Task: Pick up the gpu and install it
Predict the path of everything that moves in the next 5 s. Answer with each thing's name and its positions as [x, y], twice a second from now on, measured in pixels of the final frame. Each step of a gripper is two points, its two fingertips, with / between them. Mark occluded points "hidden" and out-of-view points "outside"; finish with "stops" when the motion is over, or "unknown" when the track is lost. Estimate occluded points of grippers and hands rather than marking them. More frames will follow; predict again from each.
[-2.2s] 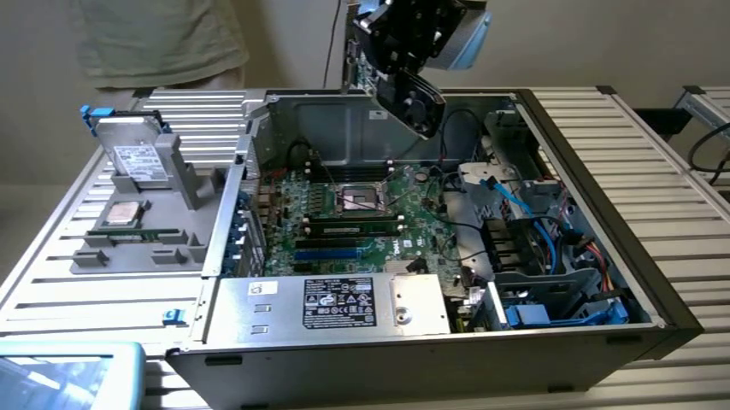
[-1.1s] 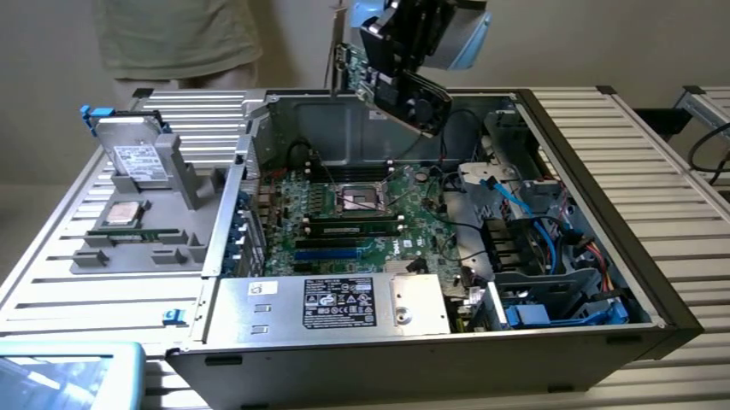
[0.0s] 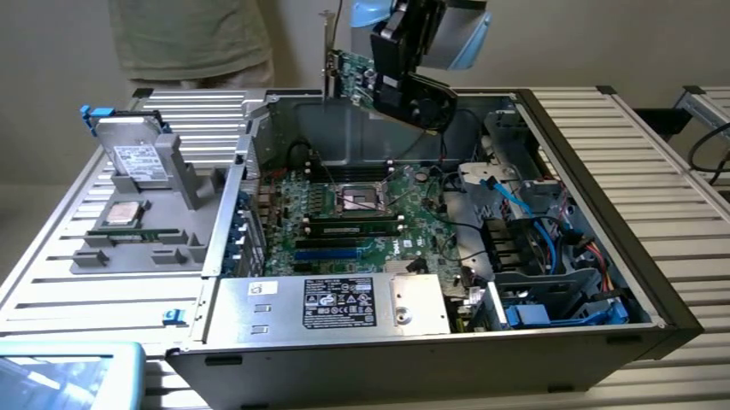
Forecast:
graphics card with black cooler: [394, 89] [393, 90] [393, 91] [393, 93] [394, 95] [394, 96] [393, 98] [389, 102] [386, 106] [382, 110] [377, 116]
gripper: [398, 94]/[391, 101] [398, 94]/[392, 102] [399, 95]/[395, 103] [401, 96]/[399, 104] [403, 97]/[402, 106] [403, 98]/[404, 107] [403, 98]/[404, 107] [403, 101]/[404, 109] [400, 105]/[401, 113] [391, 110]/[392, 119] [380, 115]/[381, 124]

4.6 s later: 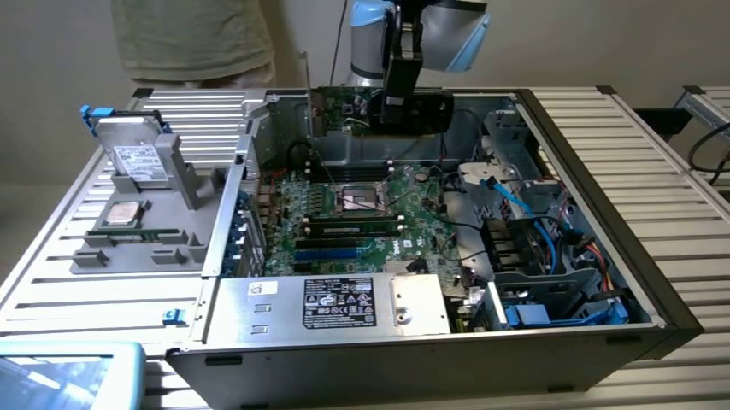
graphics card with black cooler: [381, 110] [376, 118] [370, 125] [365, 133] [357, 143] [351, 153] [350, 159] [348, 166] [347, 172] [345, 180] [343, 188]
gripper: [389, 111]/[390, 120] [379, 116]/[380, 125] [377, 125]/[378, 134] [373, 134]/[373, 143] [365, 143]/[365, 152] [362, 152]/[362, 162] [361, 160]/[361, 170] [359, 166]/[359, 176] [358, 173]/[358, 183] [357, 180]/[357, 190] [354, 189]/[354, 199]

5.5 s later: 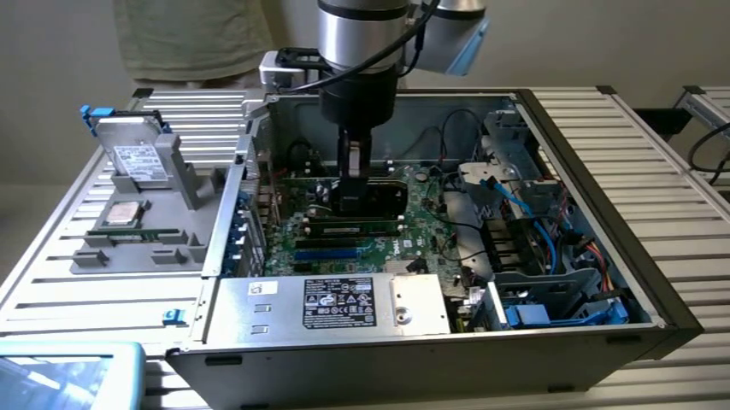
graphics card with black cooler: [340, 197] [338, 202] [336, 208] [334, 213] [333, 215] [332, 212] [332, 211] [331, 214] [330, 217] [329, 220] [328, 224]
gripper: [351, 197]/[351, 208] [348, 205]/[348, 215] [346, 210]/[346, 221] [346, 211]/[345, 222] [344, 211]/[344, 222] [343, 208]/[343, 218] [343, 208]/[343, 218] [341, 209]/[342, 219] [340, 211]/[340, 221] [340, 217]/[340, 227] [339, 223]/[339, 234]

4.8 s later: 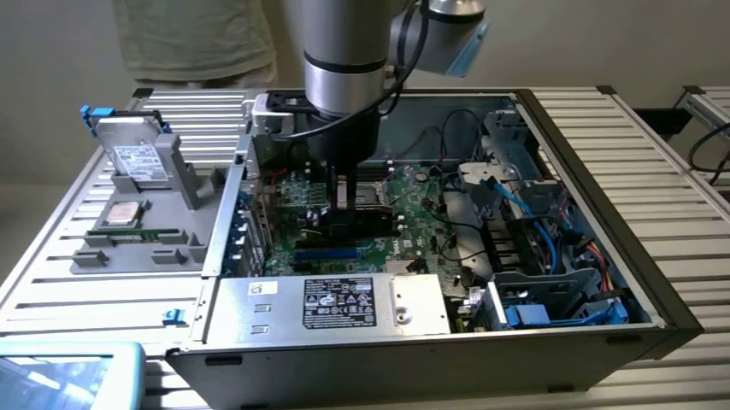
graphics card with black cooler: [328, 222] [326, 226] [322, 230] [318, 231] stops
gripper: [340, 221]/[340, 232] [338, 225]/[338, 236] [334, 228]/[334, 239] [331, 228]/[331, 240] stops

